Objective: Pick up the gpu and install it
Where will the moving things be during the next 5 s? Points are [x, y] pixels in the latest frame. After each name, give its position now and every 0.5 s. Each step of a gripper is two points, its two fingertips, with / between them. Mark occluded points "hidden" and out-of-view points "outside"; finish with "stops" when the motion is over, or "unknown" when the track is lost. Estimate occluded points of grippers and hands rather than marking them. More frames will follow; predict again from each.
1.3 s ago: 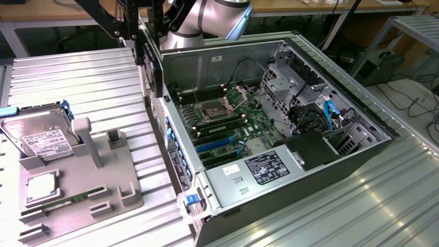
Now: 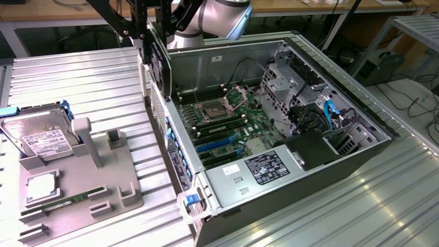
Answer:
graphics card with black fan: [158, 61] [161, 60] [163, 59] [165, 58] [167, 57] [168, 57] [170, 57] [171, 56] [174, 56] [176, 56] [179, 55]
gripper: [161, 57]/[148, 59] [163, 57]/[150, 59] [165, 57]/[152, 59] [166, 57]/[154, 59] [168, 56]/[156, 58] [169, 56]/[157, 58] [170, 56]/[158, 58] [172, 56]/[160, 58] [174, 56]/[162, 58] [177, 55]/[165, 57] [179, 55]/[167, 57]

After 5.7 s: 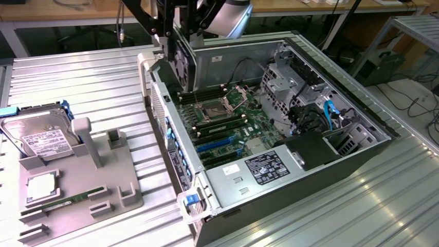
graphics card with black fan: [182, 55] [186, 54] [189, 54] [192, 53] [195, 53] [197, 52] [199, 52] [201, 52] [202, 52] stops
gripper: [183, 55]/[171, 56] [186, 54]/[174, 56] [188, 54]/[176, 56] [190, 53]/[179, 55] [193, 53]/[182, 55] [195, 53]/[184, 55] [197, 53]/[186, 54] [198, 52]/[187, 54] [200, 52]/[188, 54] stops

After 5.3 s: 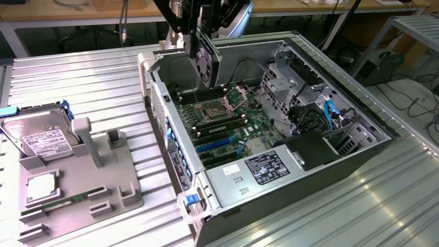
graphics card with black fan: [205, 51] [207, 51] [209, 51] [211, 50] [213, 50] [215, 50] [217, 50] [219, 49] [221, 49] [225, 48] [228, 48]
gripper: [203, 52]/[192, 54] [204, 52]/[193, 54] [206, 52]/[195, 53] [208, 51]/[198, 53] [211, 51]/[200, 53] [213, 51]/[203, 52] [214, 50]/[204, 52] [216, 50]/[206, 52] [218, 50]/[207, 52] [221, 50]/[210, 51] [225, 49]/[214, 51]

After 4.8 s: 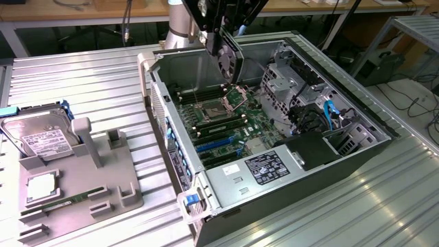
graphics card with black fan: [227, 48] [230, 48] [233, 47] [235, 47] [237, 47] [240, 46] [242, 46] [244, 45] [247, 45] [250, 44] [253, 44]
gripper: [223, 49]/[213, 51] [226, 49]/[216, 51] [229, 49]/[219, 51] [232, 49]/[222, 50] [234, 49]/[225, 50] [237, 48]/[227, 50] [239, 48]/[230, 50] [241, 48]/[232, 50] [244, 48]/[235, 50] [248, 48]/[239, 49] [252, 47]/[243, 49]

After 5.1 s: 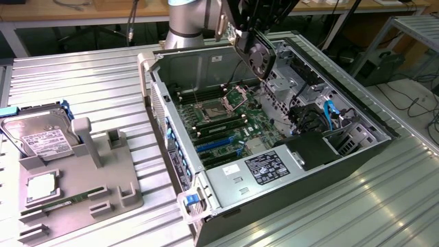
gripper: [253, 47]/[244, 49] [256, 47]/[247, 48] [259, 47]/[250, 48] [262, 47]/[253, 48] [263, 47]/[254, 48] [262, 46]/[254, 48] [262, 47]/[255, 49] stops

